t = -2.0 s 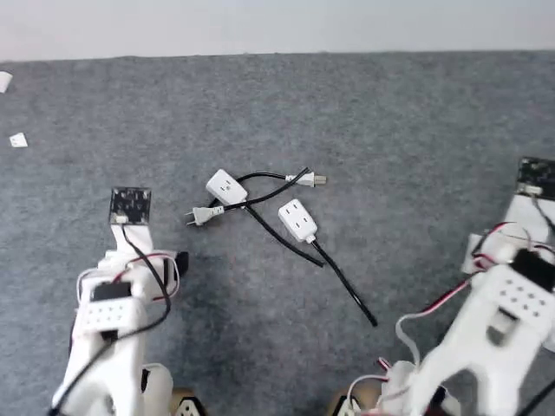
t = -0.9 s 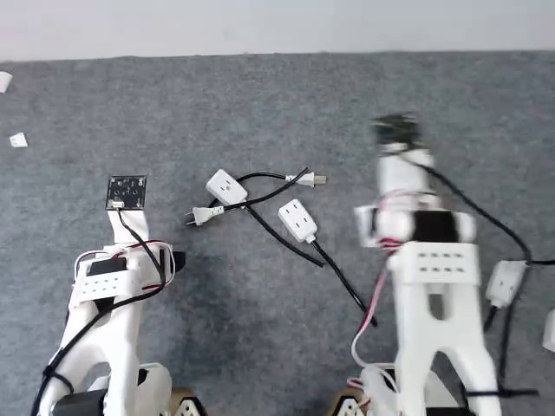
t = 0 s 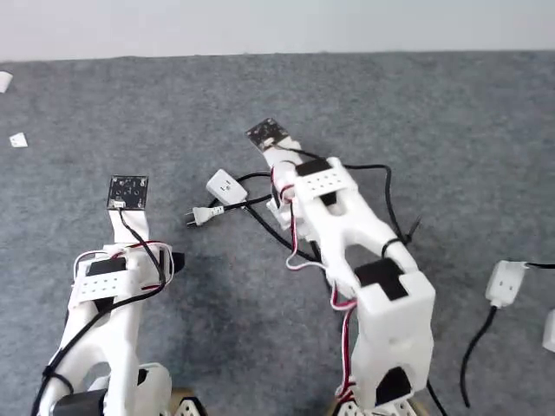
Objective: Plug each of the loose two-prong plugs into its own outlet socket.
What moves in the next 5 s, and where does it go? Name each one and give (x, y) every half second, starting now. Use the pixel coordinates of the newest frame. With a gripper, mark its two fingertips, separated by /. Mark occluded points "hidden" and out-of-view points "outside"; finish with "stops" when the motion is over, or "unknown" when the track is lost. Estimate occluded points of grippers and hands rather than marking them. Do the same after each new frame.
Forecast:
white double socket with black cord: (319, 250) (308, 293) (324, 303) (328, 306) (328, 306) (326, 305) (323, 304) (320, 302) (314, 297) (303, 304) (263, 312)
left gripper: (144, 266)/(185, 260) (144, 266)/(185, 260) (144, 266)/(185, 260) (178, 270)/(219, 275) (241, 273)/(280, 293) (301, 273)/(336, 302) (321, 271)/(354, 304) (336, 269)/(363, 298) (324, 260)/(345, 276) (303, 262)/(327, 273) (255, 268)/(281, 275)
right gripper: (291, 225)/(310, 215) (297, 214)/(312, 208) (305, 216)/(320, 211) (348, 251)/(362, 249) (405, 283)/(418, 285) (442, 290)/(455, 296) (447, 292)/(459, 298) (450, 293)/(463, 299) (445, 291)/(457, 296) (439, 288)/(451, 293) (436, 286)/(448, 290)

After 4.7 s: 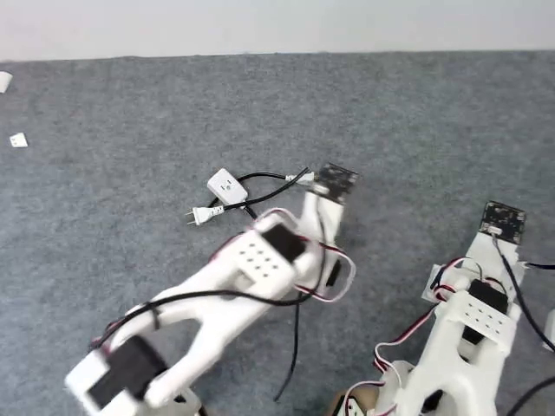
white double socket with black cord: (297, 309) (240, 314) (218, 316) (218, 316) (218, 316) (218, 316) (218, 316) (218, 316) (218, 316) (218, 316) (203, 314)
left gripper: (293, 265)/(319, 275) (230, 270)/(255, 275) (204, 272)/(229, 275) (206, 272)/(231, 277) (214, 270)/(238, 280) (206, 266)/(230, 276) (187, 261)/(214, 267) (172, 269)/(205, 270) (153, 284)/(193, 277) (173, 286)/(221, 281) (182, 272)/(213, 266)

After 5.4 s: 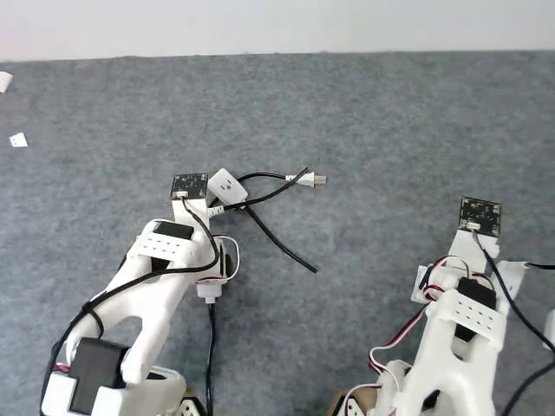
white three-hole socket with black cord: (253, 215) (253, 215) (253, 215) (253, 215) (253, 215) (252, 216) (250, 216) (245, 211) (244, 210) (244, 211) (239, 213)
white two-prong plug with black cord: (241, 201) (241, 201) (241, 201) (241, 201) (241, 201) (241, 201) (241, 201) (243, 199) (243, 197) (242, 197) (228, 205)
left gripper: (197, 271)/(224, 270) (199, 270)/(252, 271) (160, 275)/(208, 263) (121, 280)/(163, 255) (106, 279)/(146, 252) (106, 277)/(148, 256) stops
right gripper: (427, 285)/(439, 289) (427, 285)/(439, 289) (367, 269)/(369, 259) (308, 253)/(300, 230) (254, 231)/(249, 203) (222, 218)/(224, 191) (217, 217)/(220, 196) (218, 212)/(219, 202) (219, 212)/(218, 204) (221, 218)/(217, 211) (219, 224)/(212, 220)

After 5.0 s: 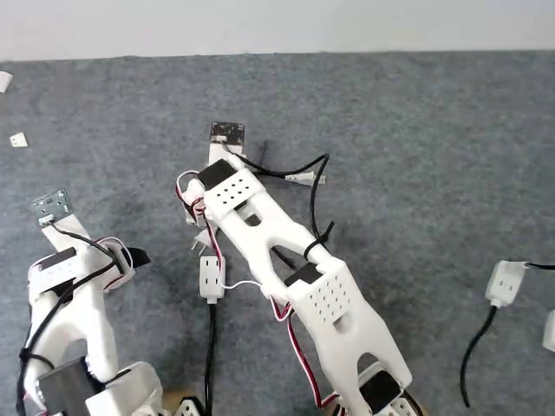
white double socket with black cord: (212, 315) (212, 315) (212, 315) (212, 315) (212, 315) (212, 316) (217, 316) (222, 317) (224, 317) (240, 311) (271, 300)
white three-hole socket with black cord: (239, 213) (202, 199) (191, 198) stops
white two-prong plug with black cord: (228, 205) (201, 208) (187, 213) (188, 212) (197, 203) (218, 189) (248, 193) (278, 197) (290, 198) (308, 198) (342, 198)
left gripper: (106, 277)/(150, 258) (106, 277)/(150, 258) (106, 277)/(150, 258) (106, 277)/(150, 258) (106, 277)/(150, 258) (112, 276)/(157, 259) (142, 271)/(189, 261) (172, 266)/(222, 263) (199, 270)/(238, 273) (229, 271)/(258, 275) (261, 261)/(289, 262)
right gripper: (219, 224)/(212, 220) (203, 226)/(194, 226) (196, 231)/(187, 234) (198, 229)/(189, 233) (209, 220)/(201, 223) (230, 206)/(222, 210) (259, 211)/(250, 213) (287, 216)/(278, 217) (298, 218)/(290, 218) (315, 217)/(306, 218) (346, 218)/(337, 218)

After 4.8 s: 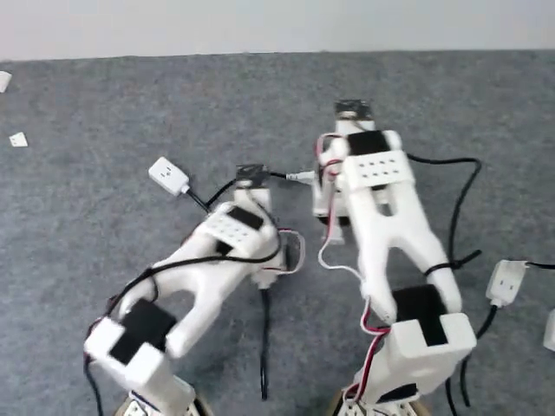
white double socket with black cord: (265, 302) (280, 296) (284, 284) (289, 271) (290, 266) stops
white three-hole socket with black cord: (193, 197) (193, 197) (193, 197) (193, 197) (193, 197) (193, 198) (193, 198) (194, 200) (196, 205) (197, 210) (204, 222)
white two-prong plug with black cord: (334, 197) (355, 200) (360, 200) (365, 200) (348, 191) (331, 194) (334, 222) (324, 231) (298, 224) (272, 218) (265, 220)
left gripper: (253, 263)/(281, 263) (272, 257)/(300, 260) (274, 248)/(309, 248) (275, 238)/(319, 237) (254, 237)/(303, 236) (229, 240)/(278, 240) (219, 240)/(268, 240) (215, 240)/(258, 241) (216, 240)/(245, 243) (217, 240)/(231, 245) (220, 247)/(227, 253)
right gripper: (339, 217)/(330, 217) (356, 221)/(348, 220) (363, 221)/(354, 220) (369, 221)/(360, 219) (353, 214)/(345, 214) (337, 219)/(329, 219) (342, 246)/(333, 246) (336, 257)/(327, 258) (317, 258)/(309, 260) (298, 260)/(290, 262) (293, 261)/(285, 265)

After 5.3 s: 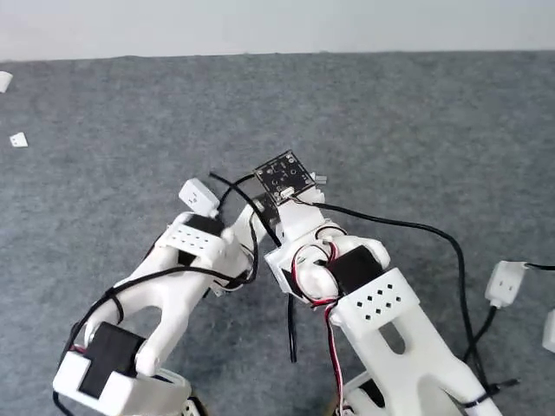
white double socket with black cord: (290, 266) (290, 266) (290, 266) (290, 266) (290, 266) (290, 266) (290, 265) (289, 268) (287, 273) (286, 278) (293, 292)
white three-hole socket with black cord: (210, 230) (195, 200) (190, 192) (189, 191) (188, 191) (188, 191) (188, 191) (188, 191) (188, 191) (188, 191) (174, 178)
white two-prong plug with black cord: (267, 225) (292, 197) (295, 182) (290, 173) (287, 166) (288, 166) (288, 169) (289, 178) (291, 189) (293, 200) hidden
left gripper: (222, 253)/(229, 259) (212, 235)/(221, 237) (210, 230)/(219, 230) (210, 229)/(219, 229) (210, 228)/(219, 228) (210, 228)/(219, 228) (210, 228)/(219, 228) (210, 228)/(218, 228) (209, 228)/(218, 228) (209, 228)/(218, 228) (191, 217)/(200, 215)
right gripper: (296, 263)/(288, 267) (304, 245)/(295, 246) (302, 232)/(293, 232) (295, 220)/(287, 220) (292, 212)/(283, 212) (293, 209)/(284, 209) (294, 211)/(285, 212) (294, 218)/(285, 219) (294, 226)/(285, 227) (294, 233)/(285, 235) (281, 257)/(272, 260)

